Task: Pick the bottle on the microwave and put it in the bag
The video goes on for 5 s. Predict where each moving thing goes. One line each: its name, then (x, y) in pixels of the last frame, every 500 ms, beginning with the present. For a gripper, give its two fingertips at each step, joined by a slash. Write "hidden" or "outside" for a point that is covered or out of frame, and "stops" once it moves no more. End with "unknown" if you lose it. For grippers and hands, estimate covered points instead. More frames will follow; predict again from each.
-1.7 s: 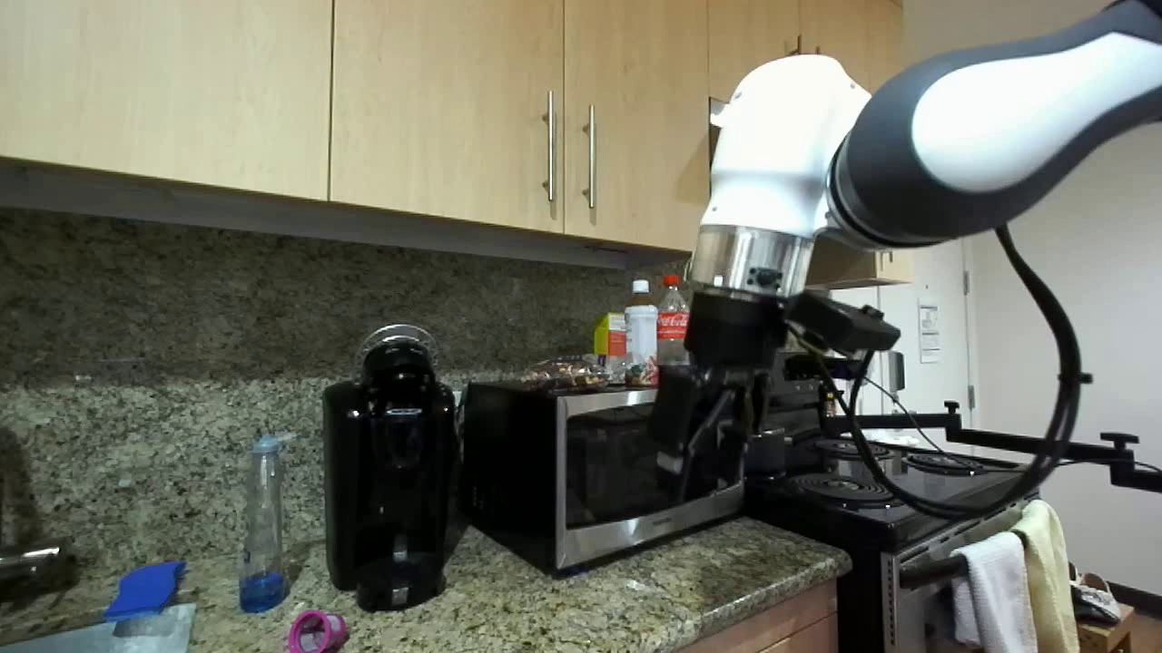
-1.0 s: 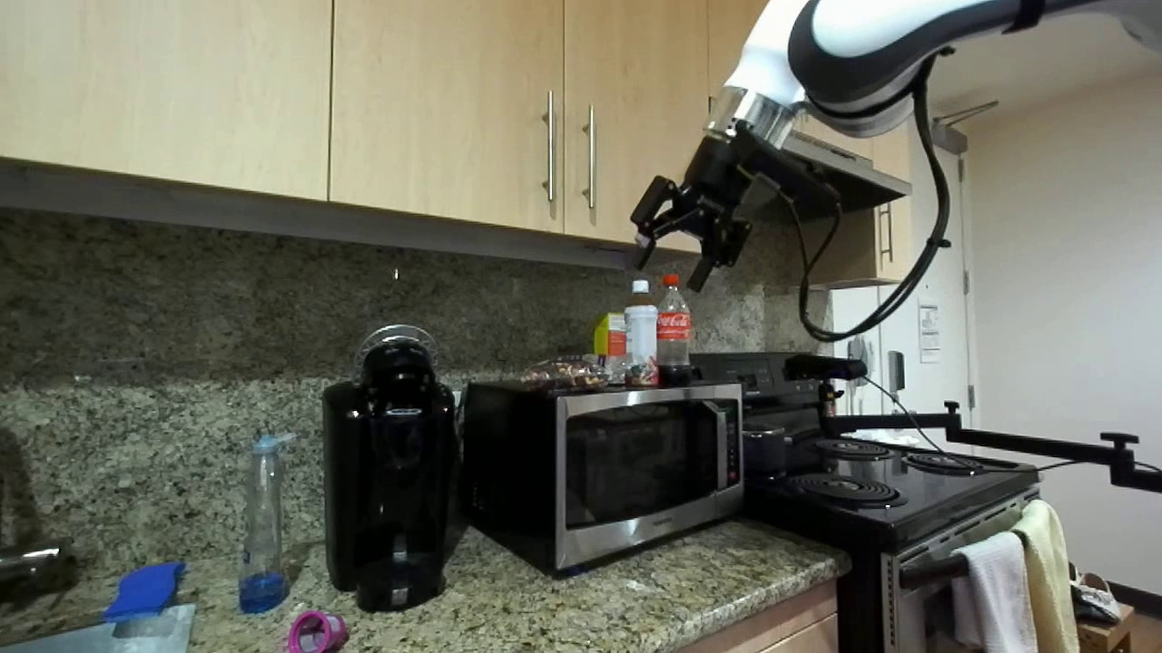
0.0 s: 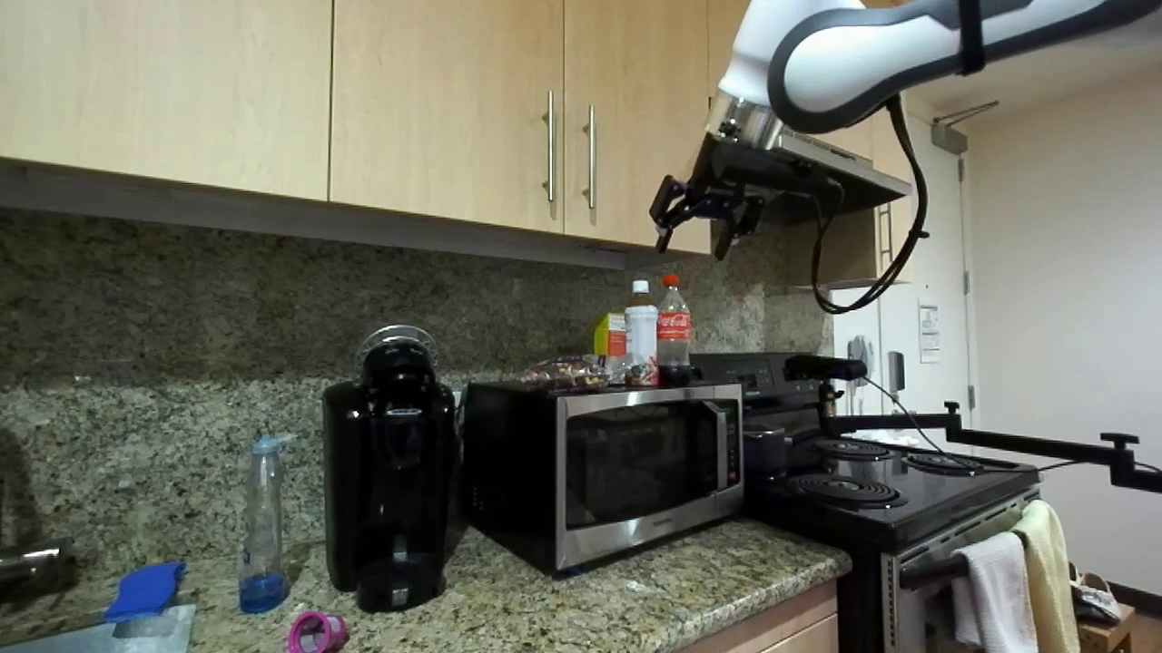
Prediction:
gripper: (717, 256)/(663, 250) (741, 246)/(689, 244) (721, 239)/(672, 237) (715, 254)/(667, 253) (712, 278)/(667, 277) (692, 284)/(650, 279) (706, 275)/(664, 271) (689, 283)/(649, 278) (688, 284)/(648, 278) (705, 281)/(681, 279) (709, 279)/(677, 276)

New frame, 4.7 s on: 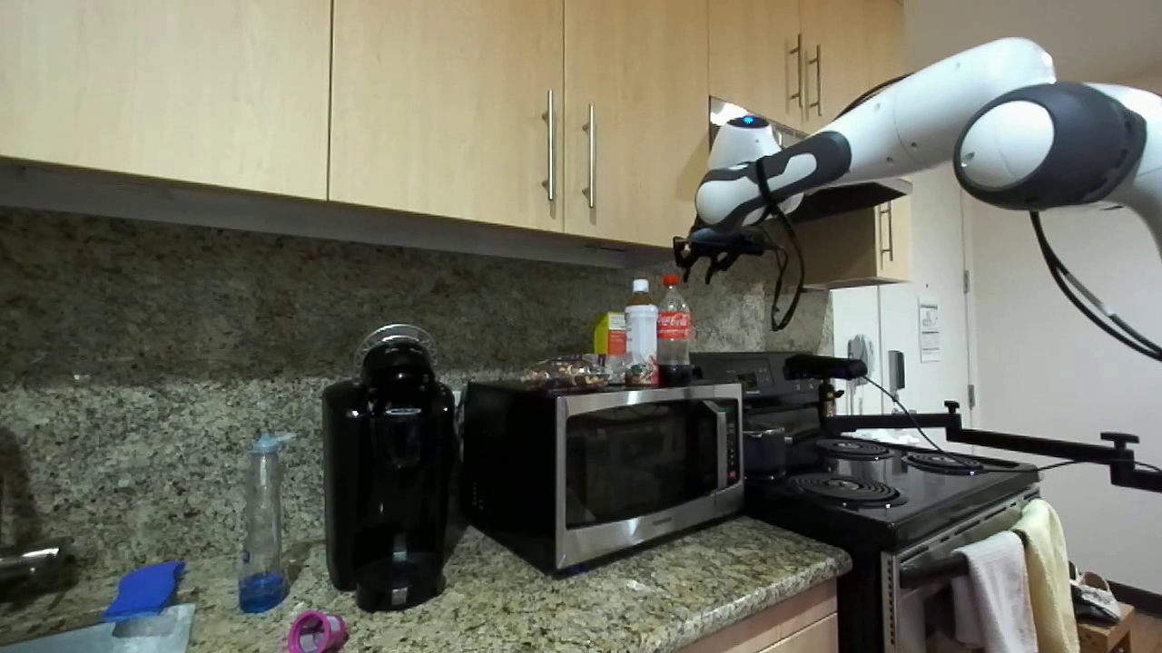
Coca-Cola bottle with red label: (674, 334) (674, 334) (674, 334) (674, 334) (674, 333) (675, 329) (687, 303) (696, 309) (697, 337) (701, 334) (718, 343)
gripper: (706, 281)/(686, 279) (709, 275)/(671, 271) (699, 272)/(660, 271) (686, 289)/(652, 290) (676, 292)/(660, 293) (675, 291)/(660, 292) (690, 261)/(674, 260) (715, 239)/(699, 237) (687, 281)/(670, 281) (677, 266)/(663, 267) (690, 270)/(678, 272)

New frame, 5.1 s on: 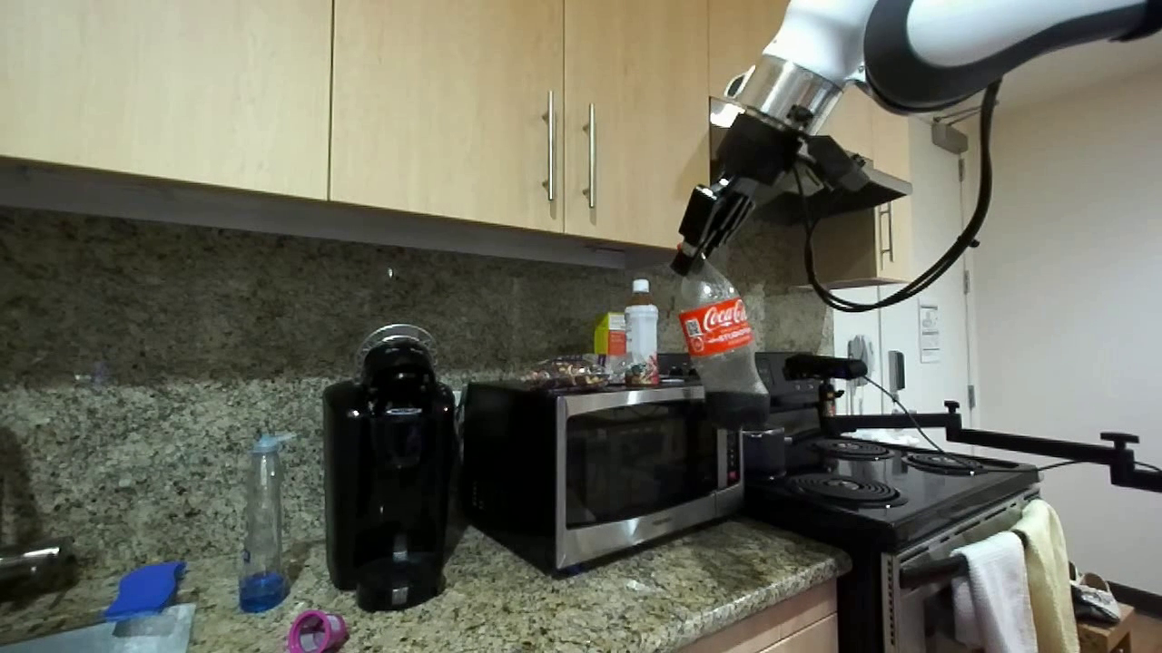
Coca-Cola bottle with red label: (721, 345) (592, 347) (464, 350) (388, 378) (237, 577) (132, 644) hidden hidden hidden hidden hidden
gripper: (690, 270)/(678, 272) (644, 256)/(633, 259) (442, 213)/(423, 212) (345, 224)/(317, 221) (201, 345)/(150, 343) (106, 598)/(36, 628) outside outside outside outside outside

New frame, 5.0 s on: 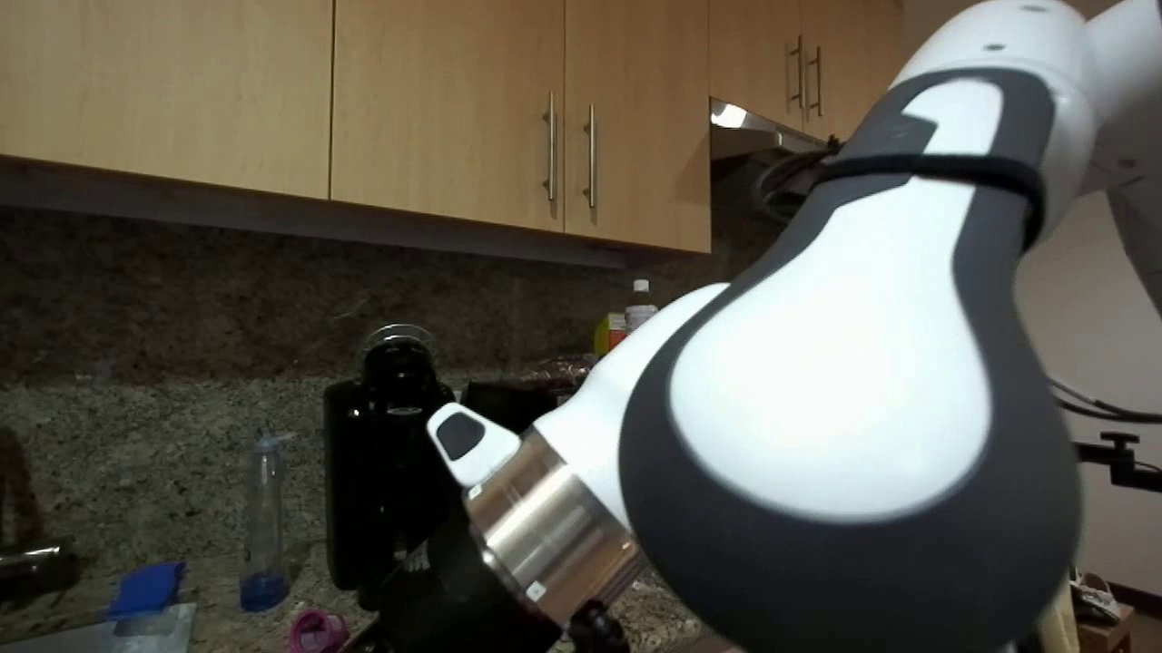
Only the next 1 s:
gripper: outside (409, 607)/outside (592, 517)/(581, 566)

